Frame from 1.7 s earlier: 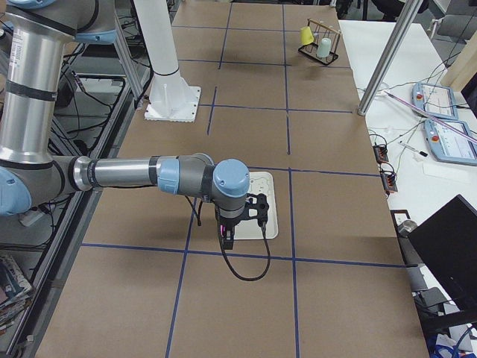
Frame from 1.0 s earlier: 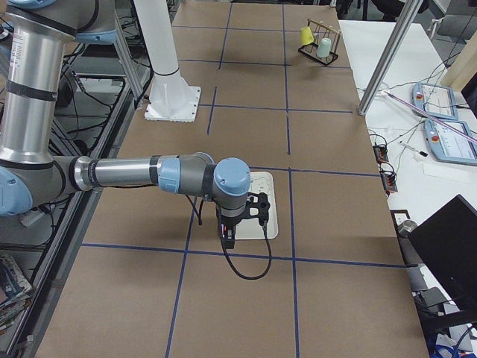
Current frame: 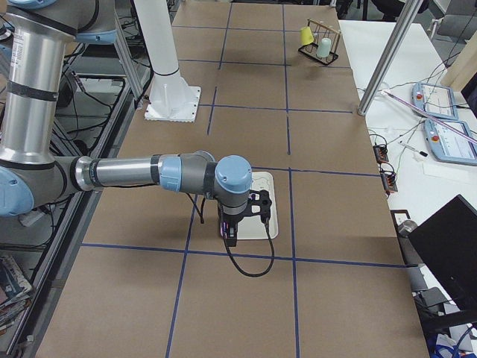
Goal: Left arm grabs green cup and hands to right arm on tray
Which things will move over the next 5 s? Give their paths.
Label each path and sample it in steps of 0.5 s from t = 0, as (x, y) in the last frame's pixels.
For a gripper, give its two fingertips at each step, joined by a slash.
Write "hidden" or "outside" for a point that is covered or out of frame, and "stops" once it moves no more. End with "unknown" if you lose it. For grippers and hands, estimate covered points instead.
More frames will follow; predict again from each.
pale green cup: (323, 48) (323, 48) (323, 48) (323, 48) (323, 48) (324, 47) (325, 43) (321, 36) (313, 25) (296, 42) (277, 66)
robot's left gripper: (276, 0)/(274, 6) (300, 11)/(300, 18) (317, 25)/(318, 33) (325, 36)/(326, 46) (325, 42)/(326, 52) (326, 44)/(326, 54) (326, 46)/(327, 53) (332, 29)/(333, 36) (319, 21)/(322, 26) (292, 51)/(296, 54) (277, 71)/(283, 71)
robot's right gripper: (230, 215)/(231, 241) (232, 215)/(234, 242) (232, 215)/(234, 241) (232, 215)/(234, 241) (232, 215)/(234, 241) (231, 216)/(233, 242) (231, 215)/(233, 241) (232, 214)/(235, 239) (242, 202)/(246, 226) (249, 175)/(252, 196) (254, 132)/(255, 153)

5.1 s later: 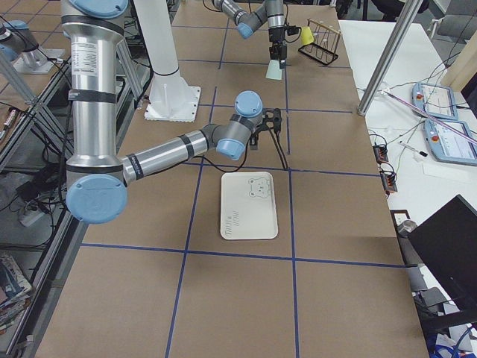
pale green cup: (274, 69) (266, 69) (256, 62) (246, 55) (244, 52) (242, 49) stops
robot's left gripper: (276, 72)/(281, 72) (269, 76)/(273, 72) (256, 72)/(261, 64) (245, 68)/(253, 60) (241, 63)/(249, 54) (240, 63)/(249, 55) (240, 64)/(249, 55) (240, 64)/(249, 56) (240, 64)/(249, 55) (240, 63)/(249, 54) (238, 61)/(252, 48)
robot's right gripper: (254, 125)/(255, 145) (249, 84)/(247, 105) (243, 58)/(241, 79) (235, 43)/(233, 65) (234, 36)/(232, 57) (234, 33)/(232, 54) (237, 32)/(235, 53) (239, 33)/(237, 54) (239, 38)/(238, 49) (238, 43)/(238, 45) (238, 44)/(238, 45)

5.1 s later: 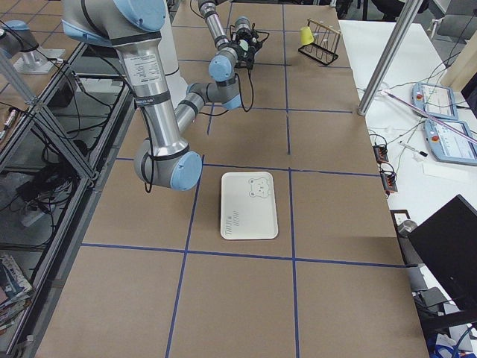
pale green cup: (242, 47) (245, 58) (249, 70) (265, 106) (266, 135) (258, 159) (251, 184) (247, 196) stops
robot's left gripper: (239, 61)/(252, 48) (243, 61)/(256, 47) (258, 60)/(269, 46) (267, 65)/(277, 55) (276, 60)/(283, 55) (279, 55)/(283, 53) (280, 54)/(285, 53) (281, 53)/(285, 52) (281, 53)/(286, 52) (278, 48)/(281, 48) (279, 27)/(278, 29)
robot's right gripper: (238, 44)/(238, 44) (239, 44)/(239, 45) (245, 67)/(245, 68) (266, 102)/(266, 103) (278, 132)/(278, 132) (263, 170)/(263, 171) (249, 186)/(249, 187) (244, 188)/(245, 189) (245, 184)/(246, 189) (253, 170)/(254, 189) (252, 195)/(256, 217)

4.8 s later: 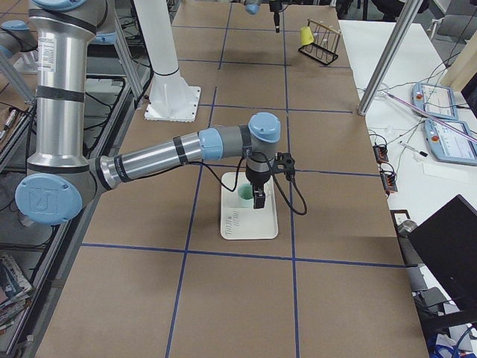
robot's left gripper: (277, 37)/(277, 38) (282, 13)/(279, 17) (278, 1)/(275, 6) outside/(259, 4) outside/(254, 5) outside/(254, 5) outside/(255, 5) (258, 1)/(256, 6) (259, 0)/(257, 5) outside/(259, 5) outside/(263, 5)
robot's right gripper: (253, 184)/(256, 206) (249, 205)/(253, 228) (238, 212)/(242, 237) (234, 212)/(237, 236) (229, 212)/(231, 236) (226, 213)/(228, 238) (226, 213)/(227, 239) (224, 215)/(225, 240) (224, 213)/(225, 239) (226, 214)/(226, 240) (229, 215)/(229, 240)

